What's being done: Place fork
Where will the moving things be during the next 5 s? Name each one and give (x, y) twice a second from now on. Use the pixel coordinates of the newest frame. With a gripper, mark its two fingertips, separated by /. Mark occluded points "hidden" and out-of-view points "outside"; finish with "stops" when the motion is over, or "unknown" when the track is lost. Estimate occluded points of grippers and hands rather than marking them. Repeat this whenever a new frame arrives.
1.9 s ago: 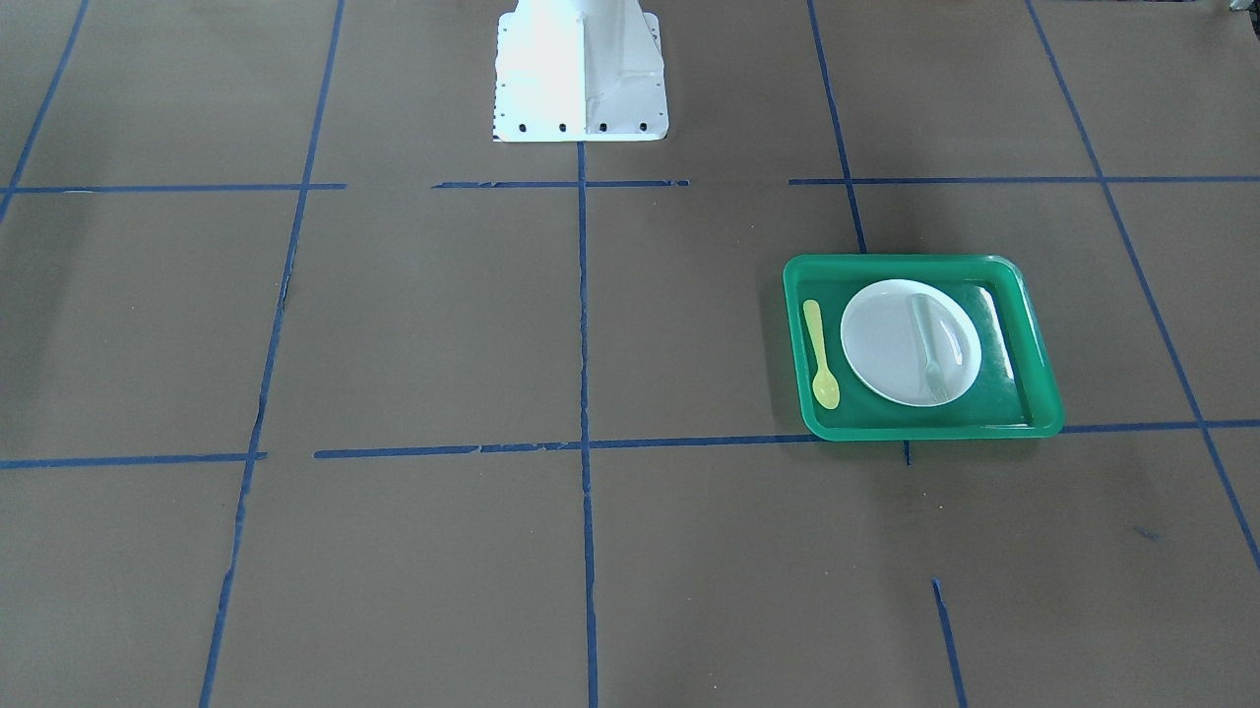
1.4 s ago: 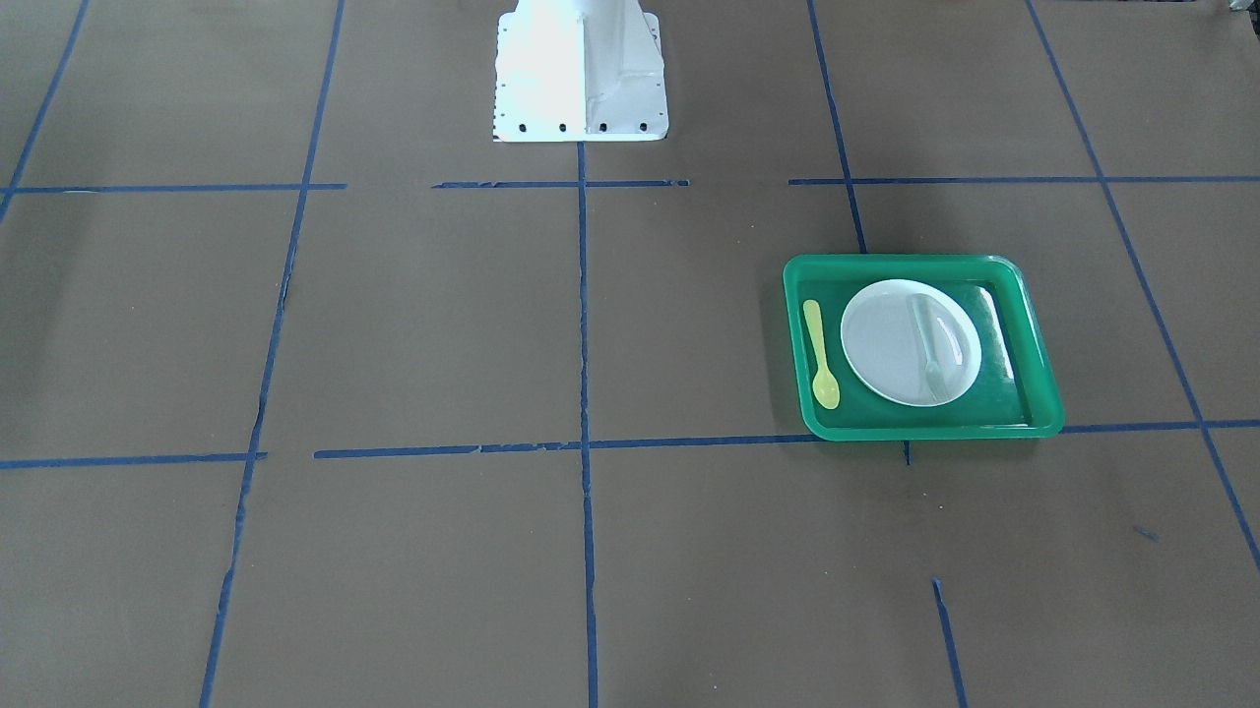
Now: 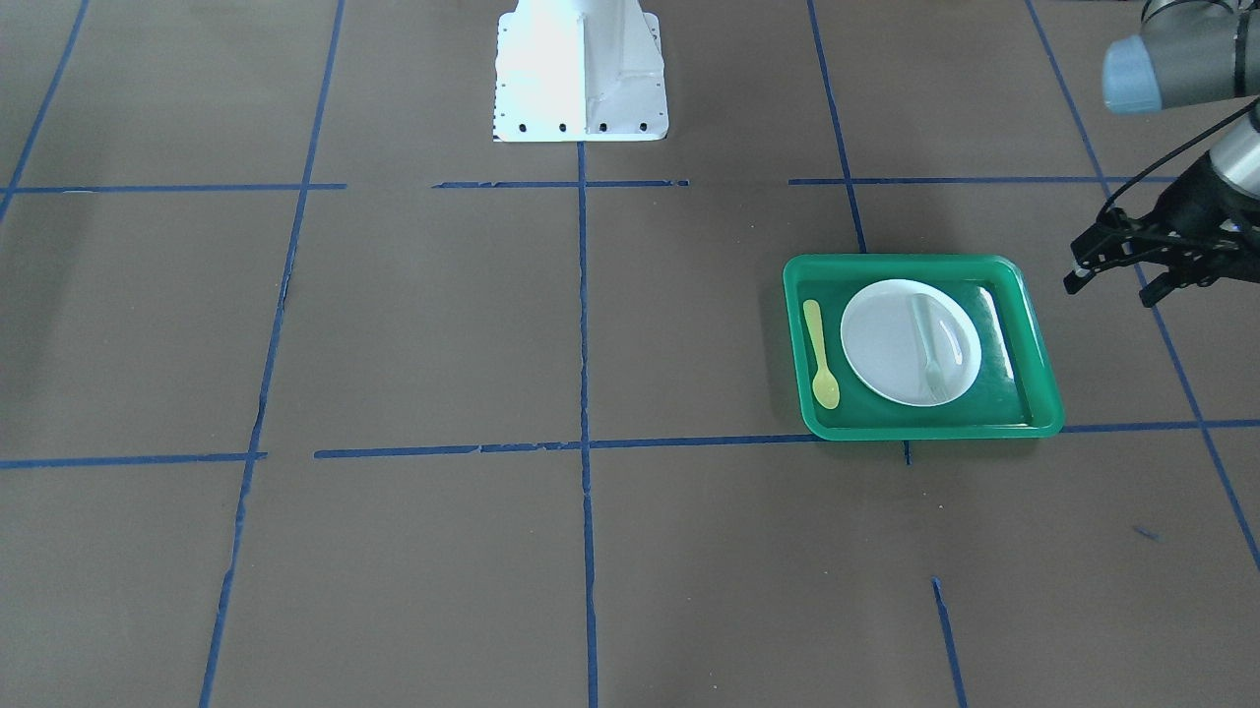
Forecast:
pale plastic fork: (927, 342) (927, 342) (927, 342) (927, 342) (927, 342) (927, 342) (927, 342) (952, 338) (976, 334) (996, 333) (1002, 340)
robot's left gripper: (1140, 302)/(1070, 289) (1012, 330)/(950, 316) (976, 340)/(914, 328) (958, 345)/(896, 335) (950, 356)/(892, 348) (941, 356)/(903, 351) (934, 356)/(912, 353) (928, 355)/(919, 353) (970, 343)/(960, 342) (1023, 343)/(1013, 342) (1018, 360)/(1008, 360)

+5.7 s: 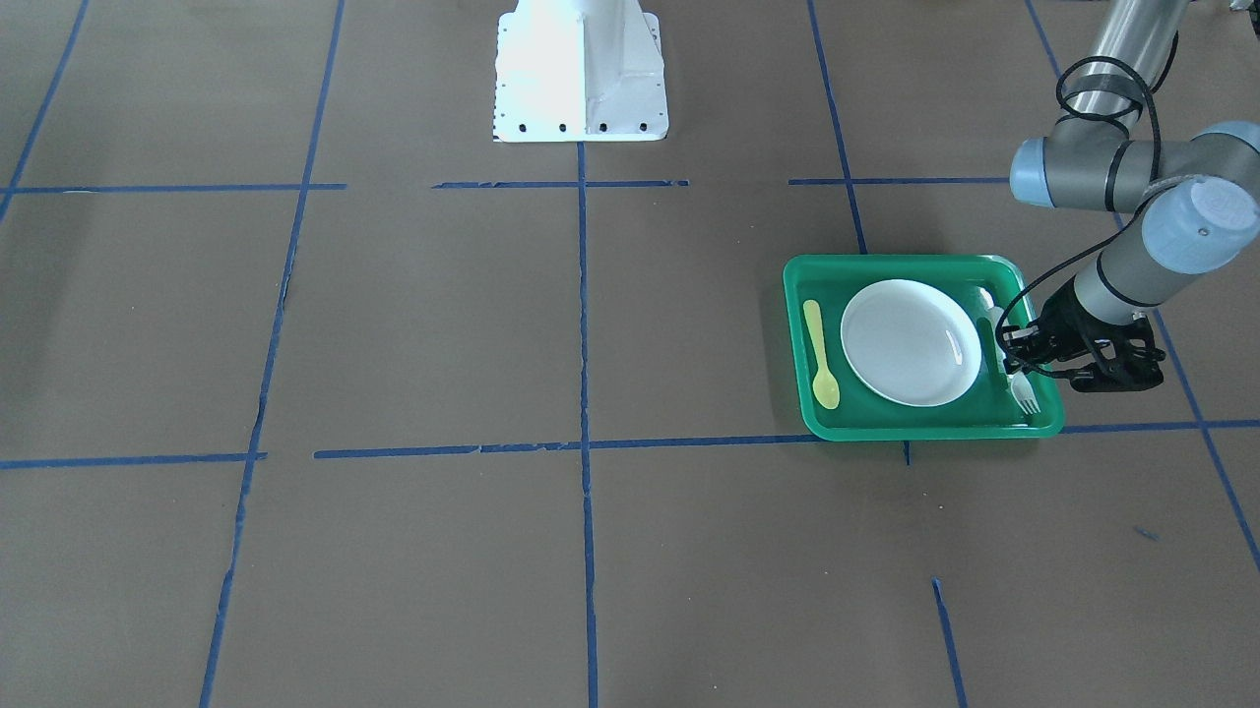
robot's left gripper: (1015, 368)/(1006, 368) (1016, 368)/(1005, 368) (1019, 365)/(993, 365) (1050, 345)/(1013, 342) (1232, 329)/(1156, 319) outside outside outside outside stops

